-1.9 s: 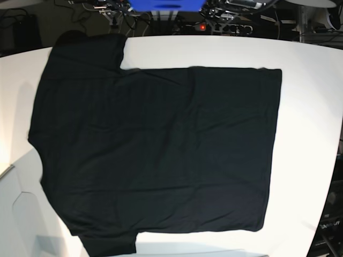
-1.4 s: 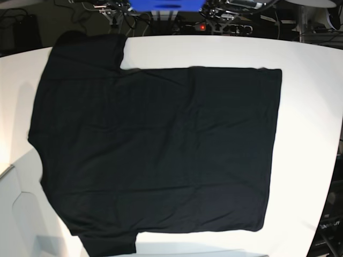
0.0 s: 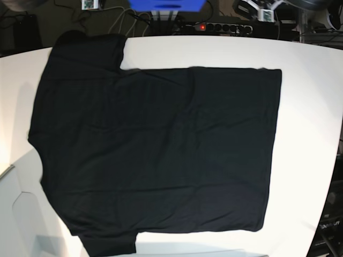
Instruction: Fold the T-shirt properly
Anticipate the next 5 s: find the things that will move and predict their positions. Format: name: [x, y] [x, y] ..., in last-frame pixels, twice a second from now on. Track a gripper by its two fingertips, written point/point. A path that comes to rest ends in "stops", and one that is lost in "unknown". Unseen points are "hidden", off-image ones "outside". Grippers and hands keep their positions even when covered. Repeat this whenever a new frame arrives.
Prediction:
robot's left gripper: [249, 17]/[249, 17] [282, 50]/[267, 50] [283, 65]/[269, 66] [286, 70]/[272, 72] [276, 72]/[270, 73] [274, 72]/[272, 73] [274, 72]/[273, 73] [274, 72]/[273, 73] [280, 69]/[278, 70] [285, 64]/[283, 64] [290, 57]/[288, 57]
robot's right gripper: [103, 8]/[102, 8] [101, 31]/[95, 31] [105, 38]/[89, 39] [104, 43]/[89, 44] [100, 46]/[85, 46] [59, 68]/[41, 63] [62, 62]/[46, 59] [58, 62]/[55, 61] [60, 66]/[58, 66] [50, 72]/[49, 72] [44, 69]/[42, 69]

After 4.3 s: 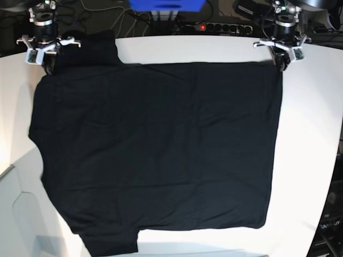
black T-shirt: [150, 141] [149, 140] [149, 140] [148, 140] [148, 140] [148, 139] [151, 137] [153, 132] [155, 139] [159, 152] [161, 161]
robot's left gripper: [281, 67]/[279, 67] [290, 58]/[288, 58] [295, 61]/[292, 62] [293, 68]/[279, 72] [278, 64]/[263, 67] [271, 63]/[271, 64] [291, 67]/[290, 68] [292, 61]/[292, 61] [301, 82]/[300, 82] [305, 112]/[305, 113] [299, 118]/[299, 119]
robot's right gripper: [53, 73]/[51, 73] [46, 70]/[45, 70] [45, 71]/[43, 71] [45, 74]/[43, 74] [45, 74]/[43, 74] [45, 74]/[43, 73] [44, 72]/[42, 72] [41, 64]/[39, 63] [38, 92]/[37, 92] [59, 120]/[57, 120] [59, 147]/[57, 147]

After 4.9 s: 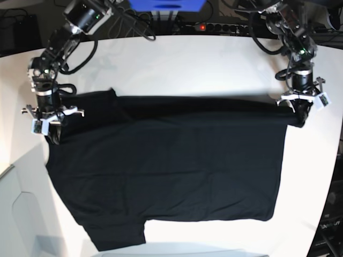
robot's left gripper: [302, 116]/[301, 117] [300, 126]/[299, 126] [299, 126]/[299, 126] [299, 128]/[298, 128] [300, 134]/[300, 135] [299, 135]/[298, 135] [293, 144]/[292, 144] [308, 133]/[293, 141] [297, 111]/[283, 120] [284, 119]/[283, 119] [285, 114]/[284, 114]
robot's right gripper: [59, 142]/[58, 142] [65, 153]/[63, 153] [75, 162]/[73, 162] [77, 164]/[76, 164] [76, 164]/[75, 165] [74, 167]/[73, 167] [76, 170]/[71, 170] [61, 169]/[47, 168] [61, 136]/[46, 136] [49, 121]/[36, 120] [47, 117]/[45, 117]

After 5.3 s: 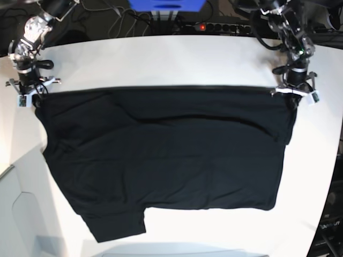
black T-shirt: [160, 150] [165, 168] [171, 175] [165, 157] [159, 125] [160, 112] [161, 108] stops
robot's left gripper: [292, 108]/[291, 108] [304, 126]/[303, 127] [314, 139]/[313, 140] [308, 120]/[307, 120] [303, 81]/[302, 81] [298, 59]/[297, 60] [298, 57]/[297, 58] [298, 59]/[292, 60] [323, 65]/[306, 73] [325, 109]/[306, 118] [309, 147]/[290, 154]
robot's right gripper: [41, 107]/[38, 107] [32, 149]/[30, 149] [35, 167]/[32, 167] [30, 134]/[28, 134] [27, 87]/[25, 87] [36, 70]/[34, 70] [38, 65]/[36, 65] [37, 64]/[27, 63] [31, 89]/[17, 87] [49, 149]/[35, 148] [78, 171]/[66, 171]

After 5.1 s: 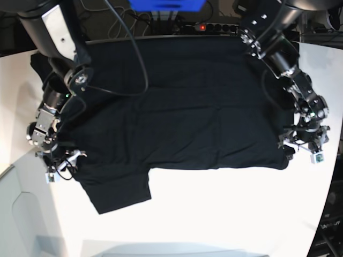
robot's left gripper: [308, 151]/[289, 157] [297, 161]/[279, 166] [296, 166]/[279, 173] [286, 167]/[279, 170] [282, 168]/[281, 168] [283, 169]/[282, 169] [291, 174]/[290, 174] [292, 168]/[291, 169] [301, 177]/[283, 181] [289, 167]/[273, 173] [287, 168]/[276, 172]
robot's right gripper: [78, 170]/[66, 170] [82, 170]/[71, 169] [84, 170]/[73, 170] [84, 170]/[73, 170] [84, 170]/[73, 170] [79, 170]/[78, 170] [77, 171]/[75, 171] [74, 170]/[73, 170] [76, 170]/[75, 170] stops

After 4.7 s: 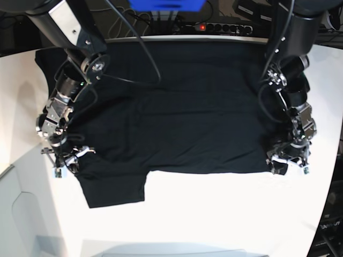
black T-shirt: [165, 111] [165, 111] [165, 111] [165, 111] [165, 111] [165, 111] [166, 105] [169, 96] [165, 83] stops
robot's left gripper: [290, 166]/[274, 172] [286, 168]/[277, 171] [285, 165]/[274, 170] [284, 164]/[276, 168] [280, 165]/[280, 165] [283, 169]/[282, 169] [290, 161]/[290, 161] [303, 145]/[303, 145] [306, 115]/[306, 115] [300, 107]/[299, 107] [304, 101]/[295, 105]
robot's right gripper: [79, 170]/[77, 170] [79, 170]/[77, 170] [78, 170]/[76, 170] [78, 170]/[76, 170] [78, 170]/[76, 170] [71, 177]/[69, 177] [62, 167]/[61, 167] [59, 151]/[57, 151] [58, 121]/[57, 121] [64, 107]/[62, 107] [65, 111]/[52, 112]

